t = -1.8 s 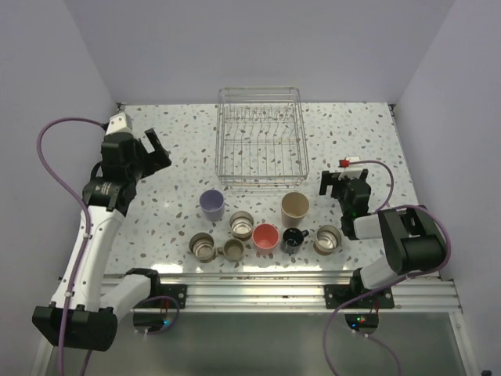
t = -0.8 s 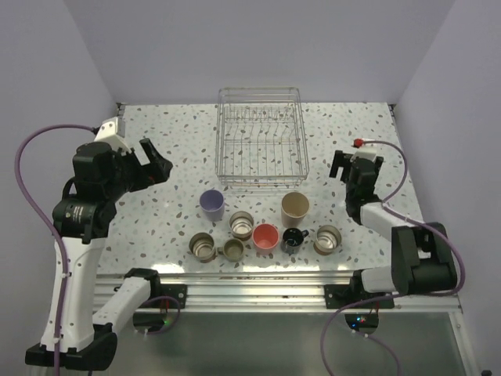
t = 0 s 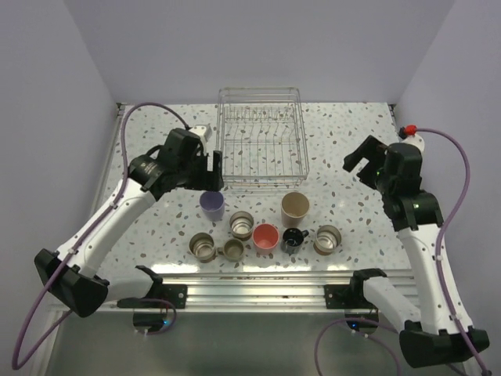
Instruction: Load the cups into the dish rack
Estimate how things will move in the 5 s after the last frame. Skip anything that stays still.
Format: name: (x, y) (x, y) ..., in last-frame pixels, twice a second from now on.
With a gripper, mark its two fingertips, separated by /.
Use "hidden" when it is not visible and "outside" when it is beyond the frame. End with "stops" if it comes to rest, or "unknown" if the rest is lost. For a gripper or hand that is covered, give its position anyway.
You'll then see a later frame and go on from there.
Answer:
lavender plastic cup: (212, 204) (212, 204) (212, 204) (211, 191) (234, 123) (251, 87) (252, 74) (246, 74) (251, 84) (263, 103) (274, 126)
robot's left gripper: (198, 182)/(222, 184) (208, 196)/(232, 200) (217, 202)/(229, 204) (221, 187)/(221, 187) (236, 120)/(237, 120) (254, 75)/(254, 75) (239, 69)/(239, 69) (235, 71)/(235, 71) (241, 74)/(241, 74) (220, 97)/(237, 92) (188, 128)/(211, 126)
robot's right gripper: (347, 157)/(372, 172) (355, 177)/(382, 190) (353, 181)/(381, 193) (344, 162)/(372, 174) (301, 102)/(313, 115) (282, 62)/(286, 79) (266, 66)/(273, 82) (248, 59)/(254, 73) (248, 63)/(254, 75) (260, 89)/(273, 99) (271, 111)/(289, 114)

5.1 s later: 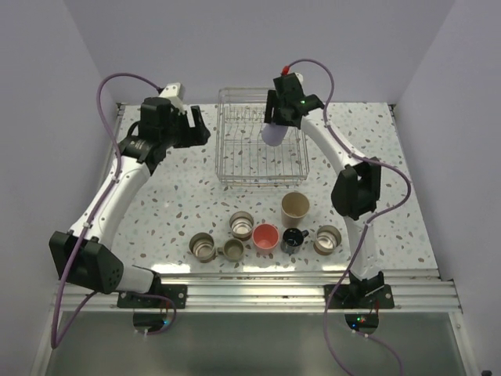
lavender plastic cup: (275, 132) (285, 139) stops
cream and brown steel cup: (242, 225) (242, 225) (242, 225) (242, 225) (242, 225) (242, 225) (242, 211) (243, 161) (256, 122) (258, 114) (249, 107)
robot's left gripper: (186, 135)/(209, 133) (182, 144)/(205, 143) (181, 151)/(204, 150) (196, 168)/(217, 170) (210, 190)/(227, 194) (221, 209)/(235, 215) (232, 218)/(232, 218) (240, 152)/(240, 152) (253, 116)/(254, 116) (251, 112)/(251, 112) (242, 104)/(242, 104)
robot's right gripper: (271, 119)/(290, 121) (280, 128)/(299, 128) (282, 129)/(300, 129) (279, 128)/(304, 128) (280, 107)/(308, 110) (285, 149)/(314, 151) (291, 153)/(320, 153) (272, 119)/(300, 122) (250, 91)/(267, 100) (253, 83)/(267, 94) (250, 86)/(264, 98)

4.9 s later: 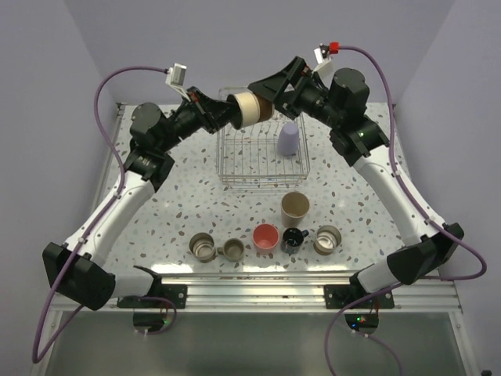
cream and brown steel cup: (250, 109) (244, 99) (241, 92) (241, 91) (245, 90) (257, 118) (262, 135) (264, 139) stops
robot's left gripper: (242, 104)/(243, 105) (235, 98)/(236, 98) (236, 92)/(236, 92) (235, 90)/(235, 90) (232, 101)/(245, 97) (193, 130)/(217, 122) (185, 147)/(209, 140) (179, 155)/(203, 149) (173, 163)/(198, 156) (172, 165)/(196, 158) (166, 176)/(192, 168)
robot's right gripper: (251, 86)/(265, 98) (245, 85)/(252, 101) (241, 83)/(246, 100) (239, 74)/(239, 89) (238, 76)/(246, 90) (250, 104)/(269, 107) (256, 127)/(276, 128) (259, 132)/(277, 133) (256, 130)/(275, 131) (251, 136)/(275, 135) (249, 121)/(274, 120)

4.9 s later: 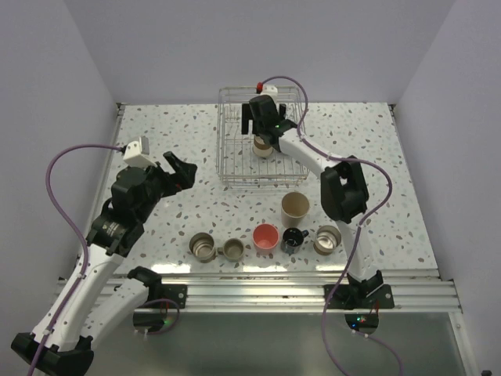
cream and brown steel cup: (203, 247) (203, 247) (203, 247) (203, 247) (203, 247) (203, 247) (203, 247) (205, 236) (216, 179) (231, 101) (238, 89)
robot's left gripper: (169, 172)/(194, 165) (160, 181)/(186, 172) (160, 182)/(187, 172) (162, 182)/(188, 173) (173, 188)/(199, 184) (199, 213)/(222, 217) (198, 243)/(218, 245) (211, 248)/(213, 248) (222, 174)/(222, 174) (234, 96)/(234, 96) (236, 86)/(236, 86)
robot's right gripper: (248, 126)/(273, 125) (254, 127)/(260, 127) (252, 158)/(254, 158) (264, 146)/(265, 146) (263, 152)/(268, 152) (256, 135)/(271, 137) (271, 138)/(288, 140) (272, 141)/(290, 143) (258, 119)/(281, 126) (241, 84)/(252, 100) (240, 71)/(245, 85)

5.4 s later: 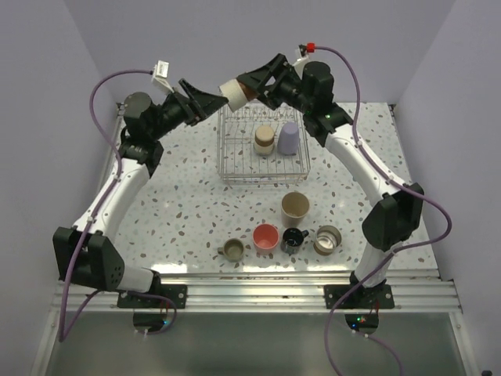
cream and brown steel cup: (239, 92) (236, 114) (237, 140) stops
robot's left gripper: (217, 104)/(226, 99) (188, 147)/(209, 141) (179, 155)/(203, 150) (177, 166)/(201, 160) (176, 166)/(200, 161) (174, 170)/(199, 166) (212, 199)/(235, 206) (225, 244)/(244, 253) (226, 245)/(243, 252) (233, 247)/(251, 255) (241, 257)/(255, 265)
robot's right gripper: (240, 78)/(250, 90) (228, 106)/(247, 107) (231, 130)/(250, 127) (232, 131)/(250, 128) (230, 131)/(250, 128) (223, 128)/(248, 124) (245, 97)/(277, 95) (291, 146)/(322, 149) (335, 170)/(363, 176) (344, 181)/(372, 187) (350, 186)/(377, 192)

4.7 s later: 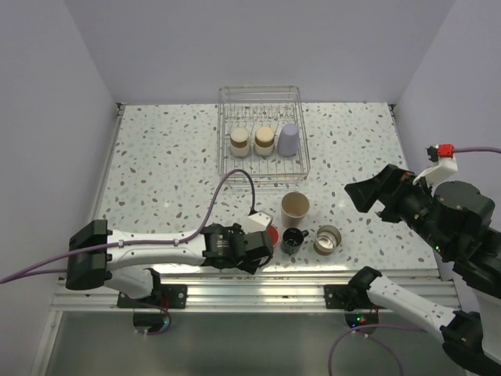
small olive-gray mug: hidden hidden (218, 213) (223, 174) (228, 132) (227, 128) (224, 117) (221, 109) stops
robot's left gripper: (238, 253)/(254, 261) (248, 261)/(255, 265) (243, 253)/(244, 254) (238, 172)/(239, 172) (229, 130)/(229, 130) (223, 117)/(223, 116) (218, 109)/(217, 108) (214, 101)/(213, 100) stops
robot's right gripper: (347, 183)/(375, 189) (349, 188)/(377, 195) (326, 178)/(354, 188) (259, 142)/(285, 148) (233, 116)/(255, 120) (225, 115)/(246, 118) (222, 116)/(242, 120) (224, 122)/(235, 124) (219, 119)/(238, 122) (213, 105)/(228, 109) (215, 103)/(225, 107)

